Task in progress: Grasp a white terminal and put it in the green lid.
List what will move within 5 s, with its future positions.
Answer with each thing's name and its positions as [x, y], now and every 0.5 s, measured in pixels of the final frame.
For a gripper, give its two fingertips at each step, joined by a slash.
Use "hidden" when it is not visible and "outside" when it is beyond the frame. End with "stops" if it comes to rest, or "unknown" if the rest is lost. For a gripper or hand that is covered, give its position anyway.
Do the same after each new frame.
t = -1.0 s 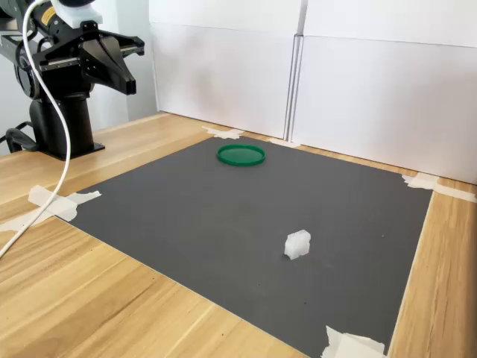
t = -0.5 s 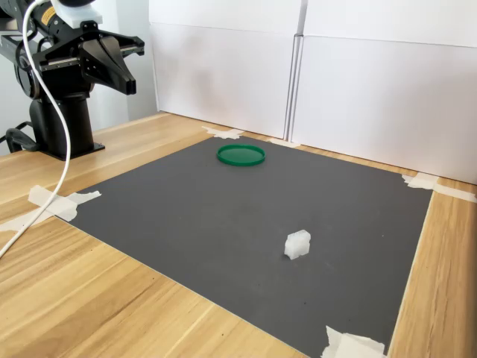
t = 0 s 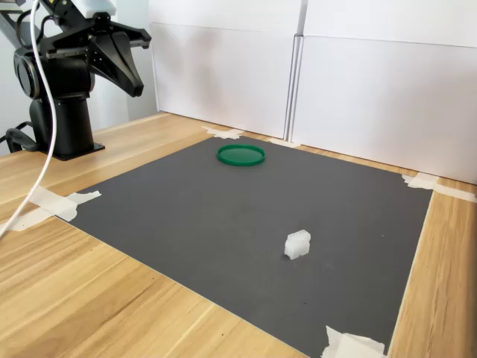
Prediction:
gripper: [140, 96]/[140, 96] [188, 92]/[188, 92] [254, 105]/[254, 105] [270, 153]/[270, 153] [267, 167]/[280, 179] [269, 134]/[303, 152] [266, 181]/[296, 209] [272, 204]/[305, 234] [282, 217]/[319, 247] [282, 230]/[317, 263] [284, 231]/[318, 264]

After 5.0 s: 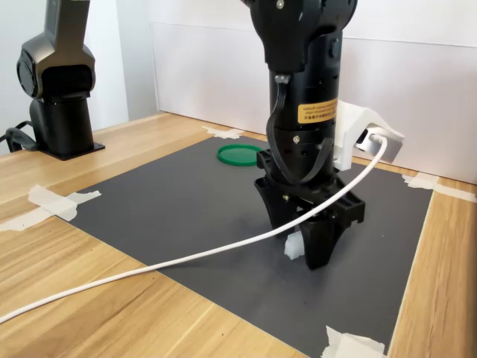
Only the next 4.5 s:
white terminal block: [297, 245] [292, 243] [310, 139] [249, 124] [239, 134] [241, 146] [247, 147] stops
gripper: [283, 232]/[317, 265] [292, 244]/[298, 252] [316, 143]/[321, 145] [250, 129]/[254, 131] [241, 136]/[245, 138] [238, 141]/[250, 146] [251, 111]/[265, 115] outside outside [152, 78]/[152, 78]

